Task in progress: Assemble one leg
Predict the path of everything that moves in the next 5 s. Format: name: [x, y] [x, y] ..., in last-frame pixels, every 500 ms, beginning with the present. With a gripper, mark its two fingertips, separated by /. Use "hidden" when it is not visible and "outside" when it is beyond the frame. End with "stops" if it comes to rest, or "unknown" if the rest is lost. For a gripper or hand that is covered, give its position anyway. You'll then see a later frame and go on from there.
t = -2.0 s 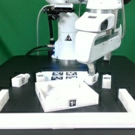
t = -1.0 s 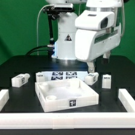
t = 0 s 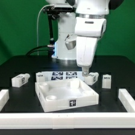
white square tabletop: [66, 94] [66, 94] [66, 94] [66, 94] [66, 94] [65, 95] [65, 96] [63, 97] [65, 98] [76, 99] [92, 101]
gripper: [84, 75]/[85, 67] [71, 81]/[66, 73] [70, 81]/[64, 73] [65, 88]/[60, 78] [63, 88]/[59, 80] [61, 85]/[61, 84] [61, 85]/[61, 84] [65, 86]/[65, 85] [72, 88]/[72, 87] [78, 89]/[78, 88] [96, 92]/[96, 91]

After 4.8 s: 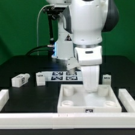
white square tabletop: [88, 101] [98, 102] stops
gripper: [90, 91]/[90, 90] [97, 93]/[96, 91] [98, 97]/[95, 88] [98, 97]/[95, 87] [95, 83]/[94, 75] [94, 83]/[94, 75] [90, 80]/[104, 75] [95, 79]/[113, 76] [98, 77]/[117, 77] [97, 75]/[116, 75] [97, 74]/[116, 74]

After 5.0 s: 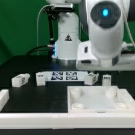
white table leg: [107, 81] [107, 81] [107, 81] [107, 81] [108, 77] [109, 71] [110, 65] [111, 61] [116, 66] [118, 72] [121, 79]
gripper: [97, 74]/[116, 74] [98, 79]/[116, 79] [99, 79]/[114, 79] [102, 79]/[110, 79] [102, 72]/[110, 72] [103, 64]/[112, 64] [104, 64]/[113, 64] [106, 62]/[116, 61] [111, 67]/[121, 66] [114, 75]/[125, 73] [113, 81]/[124, 79]

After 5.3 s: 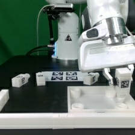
white table leg: [123, 84] [123, 86] [124, 87] [120, 90] [121, 93] stops
gripper: [116, 84]/[126, 83] [117, 88]/[127, 86] [117, 89]/[128, 87] [113, 92]/[124, 90] [114, 95]/[125, 93] [109, 96]/[129, 93] [108, 96]/[131, 92] [109, 86]/[133, 83] [108, 89]/[132, 84] [109, 89]/[133, 82] [114, 88]/[125, 85]

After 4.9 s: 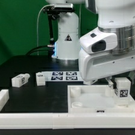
gripper: [113, 88]/[129, 84] [113, 88]/[124, 85] [117, 85]/[128, 87] [122, 85]/[130, 90] [113, 85]/outside [111, 90]/outside [113, 88]/[132, 84] [115, 88]/[126, 85] [115, 87]/[127, 87] [117, 86]/[126, 89] [119, 85]/[127, 89]

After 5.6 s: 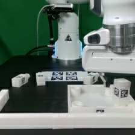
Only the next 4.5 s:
gripper: [110, 87]/outside [110, 90]/[132, 85] [116, 89]/[125, 87] [115, 89]/[126, 88] [116, 88]/[126, 90] [118, 87]/[125, 91] [112, 87]/outside [110, 90]/outside [112, 91]/[131, 88] [116, 90]/[127, 89]

